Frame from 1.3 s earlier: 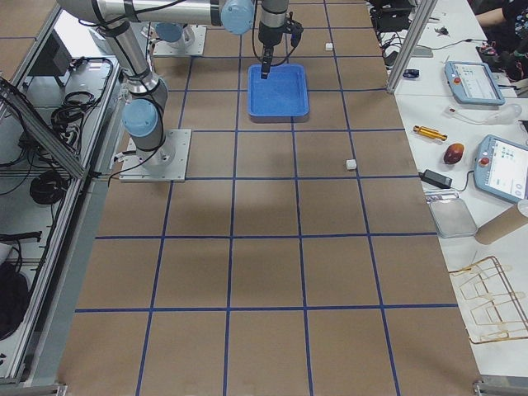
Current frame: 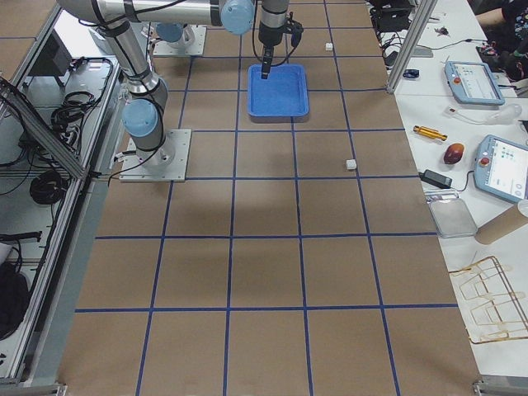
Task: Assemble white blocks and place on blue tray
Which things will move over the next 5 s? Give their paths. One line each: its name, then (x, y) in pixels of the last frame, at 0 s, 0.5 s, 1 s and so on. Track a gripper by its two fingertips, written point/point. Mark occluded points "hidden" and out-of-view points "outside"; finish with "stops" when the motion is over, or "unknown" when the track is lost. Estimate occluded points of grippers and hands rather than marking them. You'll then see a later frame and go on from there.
robot's left gripper: outside outside outside outside (319, 7)/(305, 12) (331, 19)/(315, 22) (336, 29)/(319, 31) (337, 38)/(320, 39) (336, 42)/(320, 42) (336, 45)/(320, 45) (335, 46)/(321, 46)
robot's right gripper: (266, 62)/(264, 79) (267, 62)/(264, 78) (268, 62)/(266, 78) (268, 62)/(266, 78) (271, 62)/(269, 79) (275, 64)/(273, 81) (281, 73)/(285, 94) (291, 90)/(304, 109) (302, 110)/(321, 126) (312, 128)/(333, 141) (319, 145)/(341, 156)

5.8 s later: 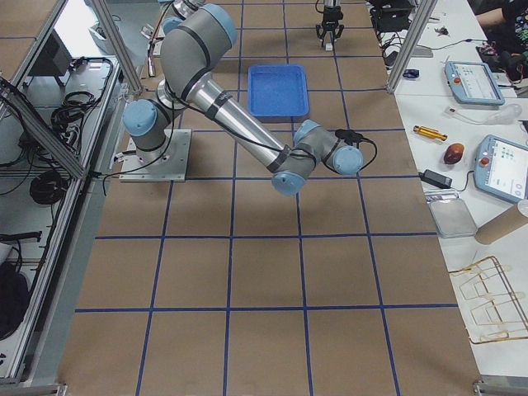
small white block: (329, 46) (326, 42) (323, 38) (314, 37) (302, 37) (288, 52) (282, 63) (276, 73) (271, 80) (272, 81) (274, 83)
robot's left gripper: (334, 47)/(322, 47) (331, 47)/(325, 47) (330, 40)/(323, 40) (317, 38)/(310, 38) (304, 40)/(297, 40) (293, 55)/(286, 54) (286, 71)/(278, 71) (281, 76)/(274, 76) (276, 81)/(269, 80) (275, 83)/(268, 83) (278, 85)/(271, 84)
robot's right gripper: (327, 156)/(350, 163) (335, 158)/(358, 162) (338, 161)/(361, 164) (341, 164)/(364, 167) (340, 163)/(361, 166) (341, 163)/(361, 166) (343, 165)/(361, 168) (348, 165)/(356, 167) (347, 165)/(355, 167) (343, 143)/(351, 144) (328, 122)/(336, 123)

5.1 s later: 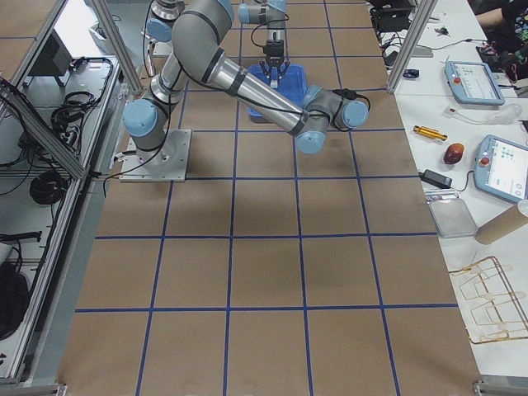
robot's right gripper: (326, 120)/(334, 121) (307, 107)/(315, 107) (290, 99)/(298, 100) (280, 98)/(287, 99) (271, 95)/(279, 97) (268, 94)/(275, 95) stops

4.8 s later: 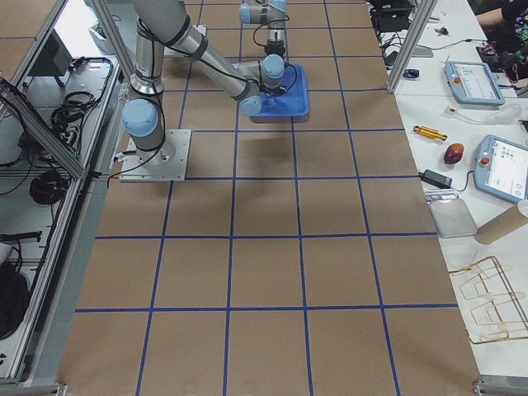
robot's left gripper: (276, 84)/(274, 84) (276, 85)/(274, 84) (277, 84)/(273, 84) (278, 84)/(272, 84) (277, 85)/(272, 85) (277, 85)/(272, 85) (278, 83)/(274, 83) (282, 77)/(277, 77) (289, 61)/(277, 61) (287, 31)/(269, 30) (284, 3)/(266, 5)
robot's right gripper: (266, 95)/(273, 96) (268, 95)/(276, 97) (267, 94)/(279, 97) (266, 90)/(282, 95) (267, 84)/(284, 90) (269, 77)/(285, 87) (275, 69)/(289, 83) (279, 61)/(287, 79) (277, 60)/(279, 78) (263, 61)/(262, 78) (259, 60)/(255, 76)

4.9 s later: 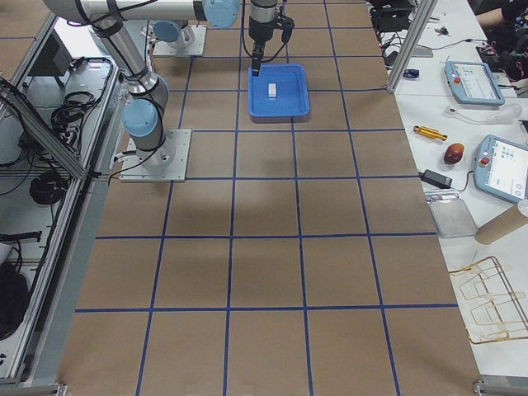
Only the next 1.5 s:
robot's left gripper: (285, 6)/(267, 8) outside outside outside

